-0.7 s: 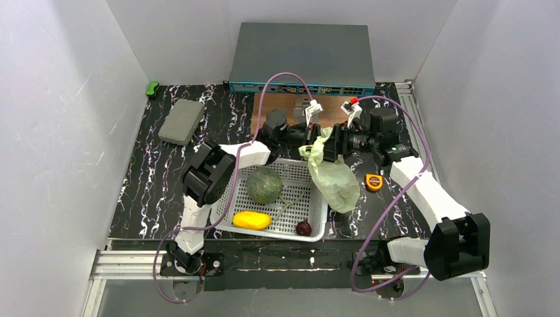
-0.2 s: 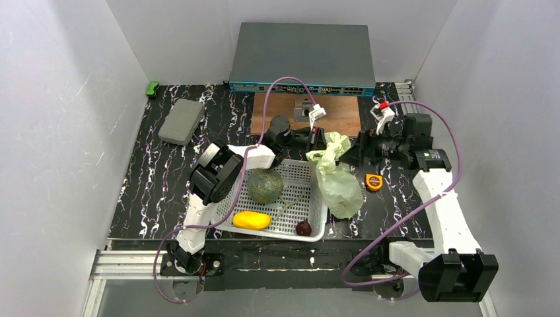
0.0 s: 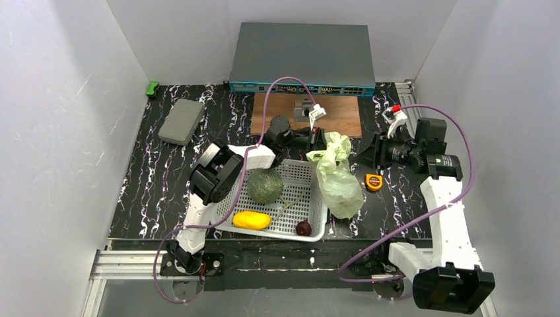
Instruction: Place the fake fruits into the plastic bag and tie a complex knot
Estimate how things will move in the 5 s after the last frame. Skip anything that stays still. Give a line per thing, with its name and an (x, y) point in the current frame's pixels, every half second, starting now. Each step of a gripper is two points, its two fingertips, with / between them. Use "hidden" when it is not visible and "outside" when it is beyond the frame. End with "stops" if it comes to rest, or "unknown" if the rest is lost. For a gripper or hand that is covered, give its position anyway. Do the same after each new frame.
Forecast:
robot's left gripper: (339, 165)/(339, 165) (340, 166)/(340, 166) (340, 169)/(340, 169) (341, 169)/(341, 169) (342, 169)/(342, 169) (340, 168)/(340, 169) (340, 170)/(340, 170) (340, 171)/(340, 171) (340, 170)/(340, 170) (315, 158)/(316, 161) (301, 152)/(302, 165)
robot's right gripper: (352, 159)/(358, 157) (337, 157)/(339, 157) (328, 152)/(333, 151) (340, 161)/(346, 159) (338, 161)/(341, 160) (341, 159)/(341, 159) (339, 162)/(341, 161) (340, 165)/(343, 164) stops

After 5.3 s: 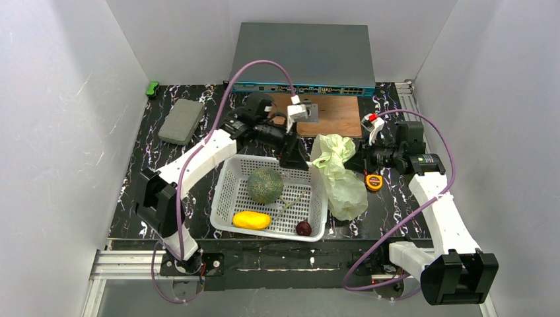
white perforated basket: (270, 198) (270, 198) (270, 198) (270, 198) (270, 198) (269, 196) (268, 188) (264, 185) stops
round green melon: (265, 186) (265, 186) (265, 186) (265, 186) (265, 186) (265, 184) (261, 180) (255, 176) stops
small dark red fruit: (304, 229) (304, 229) (304, 229) (304, 229) (304, 229) (304, 225) (303, 212) (300, 207) stops
thin green stem: (289, 205) (289, 205) (289, 205) (289, 205) (289, 205) (288, 203) (286, 197) (281, 191) stops
robot's left gripper: (307, 154)/(309, 168) (324, 158)/(328, 168) (310, 161)/(310, 161) (295, 159)/(295, 159) (297, 156)/(297, 156) (293, 159)/(293, 159) (274, 147)/(274, 147) (289, 155)/(289, 155) (289, 153)/(289, 153) (288, 154)/(288, 154) (281, 153)/(289, 165)
robot's right gripper: (344, 165)/(344, 165) (344, 165)/(344, 165) (362, 164)/(362, 164) (386, 171)/(386, 171) (395, 170)/(395, 170) (395, 174)/(395, 174) (423, 166)/(423, 166) (370, 166)/(383, 153) (361, 164)/(365, 159) (379, 164)/(379, 164) (374, 175)/(388, 164)

